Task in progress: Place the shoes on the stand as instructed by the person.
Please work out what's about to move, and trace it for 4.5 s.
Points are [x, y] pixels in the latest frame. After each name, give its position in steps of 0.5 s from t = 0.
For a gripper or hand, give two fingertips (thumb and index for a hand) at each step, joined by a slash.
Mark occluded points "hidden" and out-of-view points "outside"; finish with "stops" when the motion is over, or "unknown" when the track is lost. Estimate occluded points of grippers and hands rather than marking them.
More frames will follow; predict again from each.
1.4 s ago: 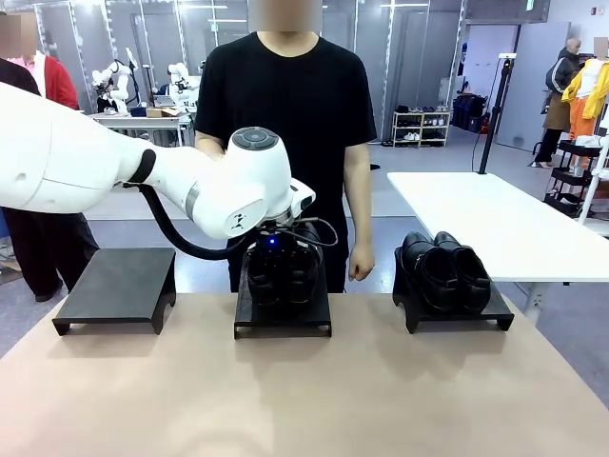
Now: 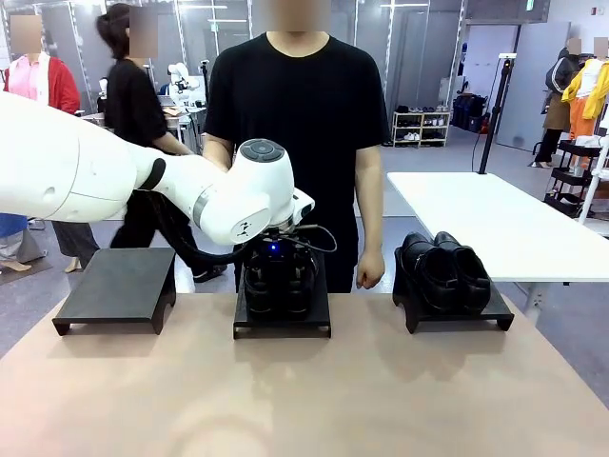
hand on the right: [358, 287]/[365, 288] [351, 284]/[359, 285] [345, 282]/[353, 283] [339, 280]/[346, 281] [336, 277]/[344, 277] stops
robot's left gripper: [298, 274]/[261, 274] [299, 274]/[261, 275] [299, 275]/[261, 275] [299, 275]/[261, 275] [301, 237]/[262, 240] [231, 230]/[194, 242] [143, 225]/[127, 252] [16, 263]/[34, 302] outside outside

